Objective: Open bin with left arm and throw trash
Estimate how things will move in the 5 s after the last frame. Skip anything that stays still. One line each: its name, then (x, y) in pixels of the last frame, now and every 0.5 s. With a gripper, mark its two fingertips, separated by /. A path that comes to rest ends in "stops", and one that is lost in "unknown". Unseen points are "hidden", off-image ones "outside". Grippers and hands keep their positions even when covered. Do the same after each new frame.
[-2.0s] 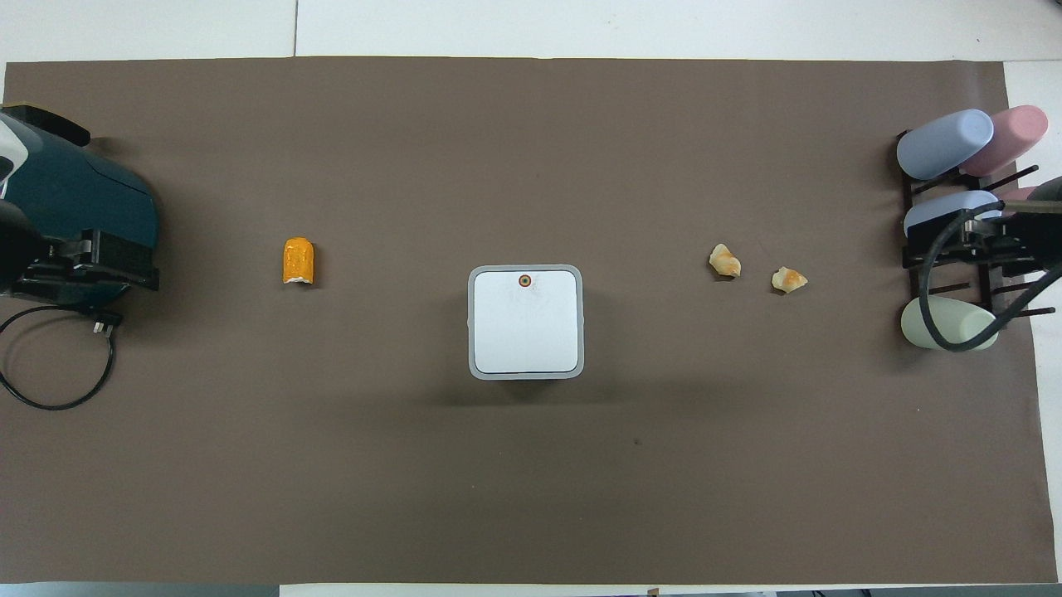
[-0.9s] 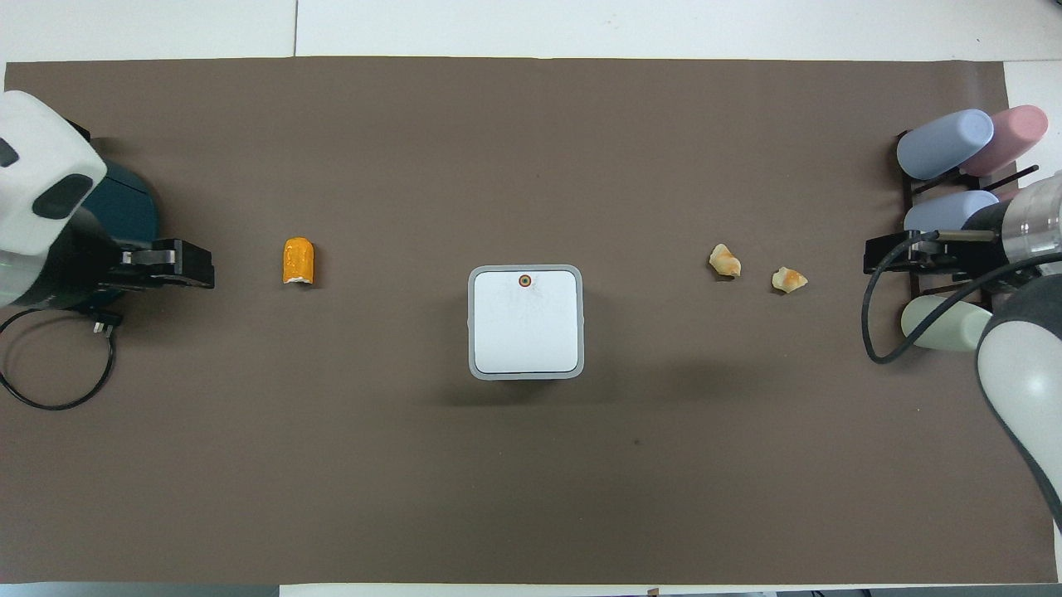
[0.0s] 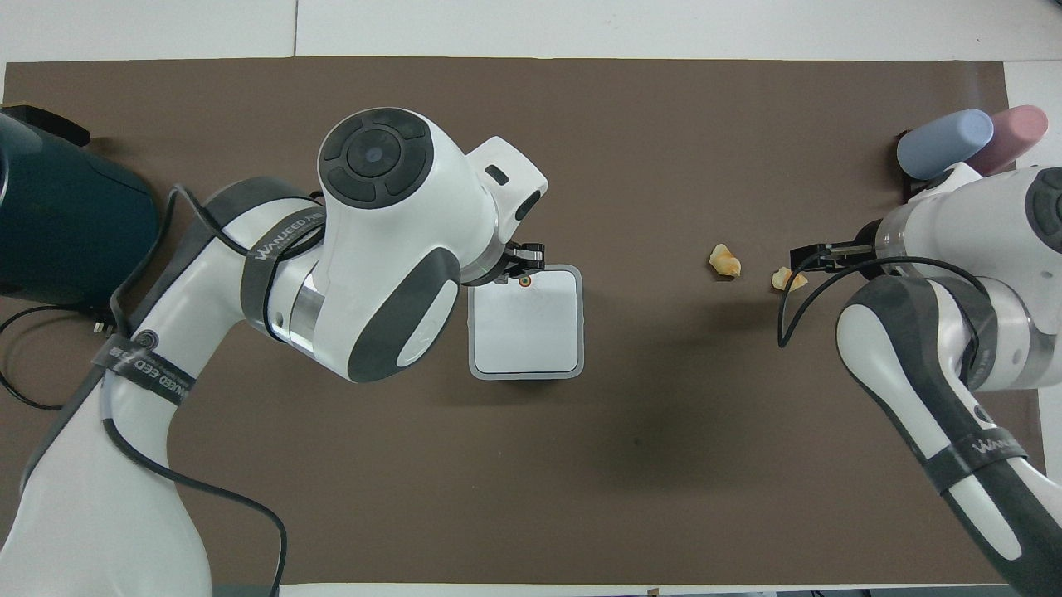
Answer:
white bin lid: (526, 323) (526, 323) (526, 323) (526, 323) (526, 323) (526, 323) (526, 323) (526, 336) (526, 363) stops
small tan food scrap: (790, 280) hidden hidden (790, 278) (792, 272) (824, 260) (868, 269) (829, 270) (755, 275) hidden hidden
robot's left gripper: (500, 272)/(499, 272) (520, 266)/(519, 266) (521, 271)/(520, 271) (519, 272)/(518, 272) (519, 272)/(519, 272) (520, 273)/(519, 273) (518, 274)/(517, 274) (481, 278)/(480, 278) (371, 281)/(370, 281) (220, 292)/(201, 289) (236, 285)/(163, 271)
robot's right gripper: (861, 262)/(796, 264) (823, 270)/(766, 274) (820, 279)/(764, 284) (817, 284)/(766, 290) (796, 277)/(790, 278) (828, 269)/(824, 270) (873, 284)/(868, 285) (803, 283)/(798, 283) (650, 298)/(645, 297) (560, 319)/(555, 318) (562, 331)/(530, 325)

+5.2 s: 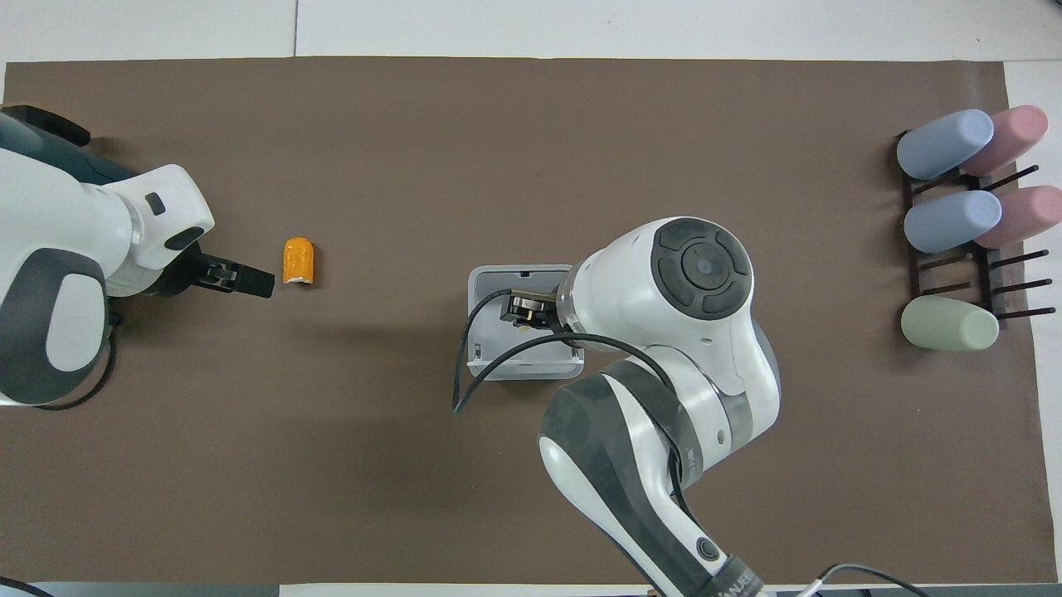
orange cylindrical scrap: (299, 260) (299, 260) (299, 260) (333, 243) (372, 222) (472, 274) (503, 310) (549, 340) stops
lumpy yellow food scrap: hidden hidden hidden hidden (725, 260) (725, 260) (722, 259) (740, 246) (707, 261) (599, 289) hidden
robot's left gripper: (261, 284)/(194, 271) (308, 260)/(253, 249) (313, 258)/(262, 245) (301, 255)/(279, 249) (374, 214)/(348, 213) (507, 278)/(481, 275) (518, 300)/(493, 295) (539, 306)/(476, 295) (420, 232)/(348, 235) (215, 221)/(136, 225) (160, 280)/(73, 278)
robot's right gripper: (575, 331)/(522, 320) (608, 315)/(540, 306) (713, 254)/(649, 251) (725, 241)/(669, 237) (739, 250)/(683, 250) (748, 260)/(691, 266) (727, 267)/(705, 269) (739, 256)/(732, 257) (718, 273)/(711, 274) (573, 309)/(566, 309) (557, 315)/(532, 316)

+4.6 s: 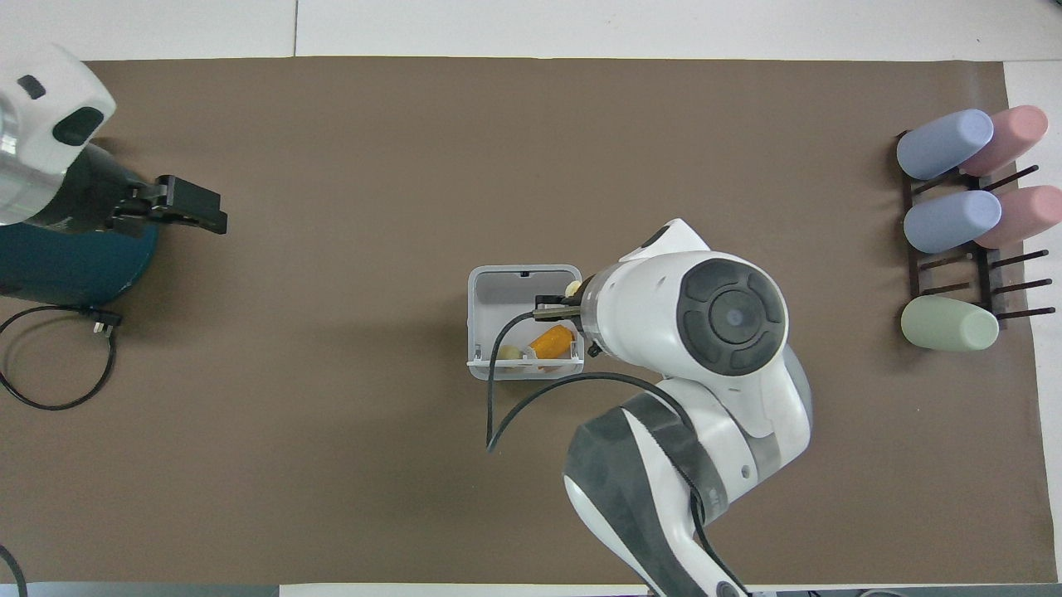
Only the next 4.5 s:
lumpy yellow food scrap: (576, 295) hidden hidden (544, 307) stops
robot's left gripper: (185, 227)/(105, 229) (157, 287)/(68, 283) (149, 279)/(56, 274) (144, 275)/(52, 274) (145, 278)/(53, 277) (150, 281)/(57, 279) (150, 293)/(57, 291) stops
robot's right gripper: (560, 310)/(553, 310) (561, 315)/(527, 315) (575, 312)/(508, 314) (609, 286)/(541, 285) (749, 253)/(678, 252) (846, 275)/(772, 266) (892, 278)/(813, 268) (945, 276)/(862, 268) (973, 278)/(882, 272) (982, 267)/(889, 262)

